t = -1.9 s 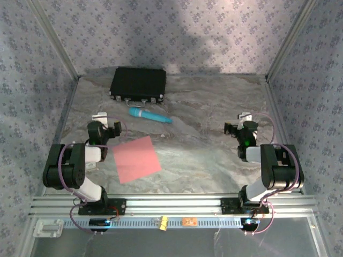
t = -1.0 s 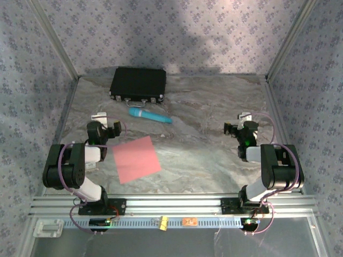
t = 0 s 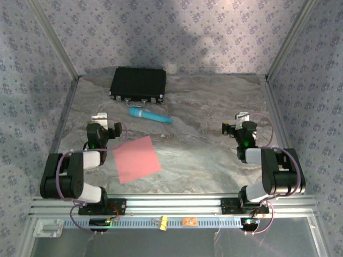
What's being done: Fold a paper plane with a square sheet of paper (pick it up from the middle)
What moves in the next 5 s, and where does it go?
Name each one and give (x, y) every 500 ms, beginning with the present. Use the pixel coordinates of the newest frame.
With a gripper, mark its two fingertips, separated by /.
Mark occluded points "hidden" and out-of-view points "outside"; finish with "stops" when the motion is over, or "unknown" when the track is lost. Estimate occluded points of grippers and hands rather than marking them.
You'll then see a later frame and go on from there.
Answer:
pink square sheet of paper: (137, 160) (137, 160) (137, 159) (141, 157) (153, 154) (156, 154) stops
robot's left gripper: (98, 123)/(116, 122) (91, 123)/(107, 113) (126, 152)/(142, 144) (131, 155)/(147, 149) (149, 150)/(166, 149) (147, 144)/(166, 143) (145, 152)/(164, 151) stops
robot's right gripper: (227, 123)/(245, 122) (222, 115)/(239, 120) (207, 132)/(220, 139) (206, 132)/(219, 140) (214, 132)/(229, 141) (211, 134)/(224, 144) (198, 134)/(212, 142) (197, 134)/(212, 141) (198, 134)/(212, 141) (199, 134)/(214, 141) (200, 135)/(215, 142)

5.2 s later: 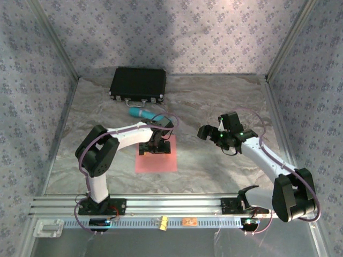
pink square sheet of paper: (156, 154) (157, 153) (157, 153) (161, 153) (169, 149) (178, 144) (182, 144) (180, 147) stops
robot's left gripper: (146, 154)/(165, 153) (147, 154)/(164, 153) (150, 153)/(163, 152) (153, 151)/(162, 150) (162, 147)/(170, 146) (174, 143)/(181, 142) (177, 142)/(182, 140) (174, 149)/(180, 146) (171, 149)/(177, 146) stops
robot's right gripper: (200, 135)/(215, 142) (200, 134)/(215, 142) (200, 134)/(216, 141) (202, 133)/(218, 140) (209, 131)/(224, 140) (215, 128)/(229, 138) (212, 125)/(225, 135) (203, 128)/(216, 137) (202, 131)/(214, 139) (200, 131)/(213, 139) (196, 133)/(209, 141)

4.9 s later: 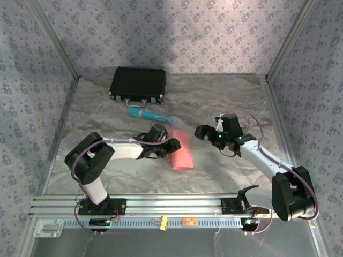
robot's left gripper: (173, 151)/(180, 147) (169, 151)/(179, 147) (164, 152)/(174, 149) stops
robot's right gripper: (196, 133)/(209, 141) (196, 135)/(210, 142) (196, 134)/(210, 142) (193, 136)/(205, 143) (191, 138)/(201, 143) (185, 143)/(188, 145) (180, 145)/(182, 146) (181, 145)/(183, 146) (183, 145)/(184, 146) (191, 143)/(192, 144) (191, 143)/(192, 144)

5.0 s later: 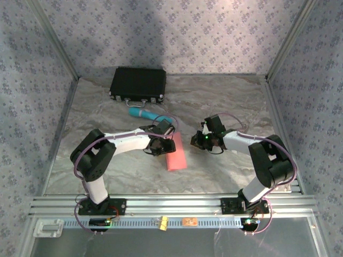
pink square sheet of paper: (175, 151) (175, 151) (175, 151) (175, 151) (175, 151) (176, 151) (180, 150) (186, 149) stops
robot's left gripper: (162, 152)/(172, 150) (162, 152)/(172, 150) (162, 153)/(172, 150) (162, 153)/(172, 150) (162, 153)/(172, 150) (162, 152)/(173, 150) (166, 143)/(179, 140) (179, 139)/(179, 139) (185, 144)/(185, 144) (185, 145)/(185, 145) (181, 148)/(181, 148)
robot's right gripper: (191, 143)/(192, 144) (191, 143)/(192, 144) (189, 143)/(190, 144) (183, 146)/(183, 146) (177, 147)/(178, 147) (179, 150)/(179, 150) (186, 149)/(186, 149) (191, 148)/(192, 148) stops

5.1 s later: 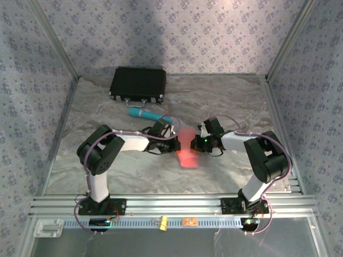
robot's left gripper: (180, 148)/(180, 148) (184, 146)/(184, 146) (181, 153)/(181, 153) (182, 151)/(182, 151) (181, 157)/(181, 157) (181, 154)/(181, 154) (181, 160)/(181, 160) (179, 160)/(180, 160) (183, 161)/(183, 161) (181, 164)/(182, 164) (178, 170)/(179, 170)

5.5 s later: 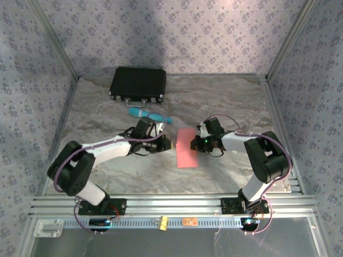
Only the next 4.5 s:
robot's left gripper: (171, 148)/(172, 147) (179, 144)/(180, 143) (178, 144)/(179, 144) (180, 137)/(181, 136) (179, 139)/(180, 139) (180, 136)/(180, 136) (179, 135)/(180, 135) (178, 134)/(179, 133) (177, 132)/(178, 132) (178, 127)/(179, 127)

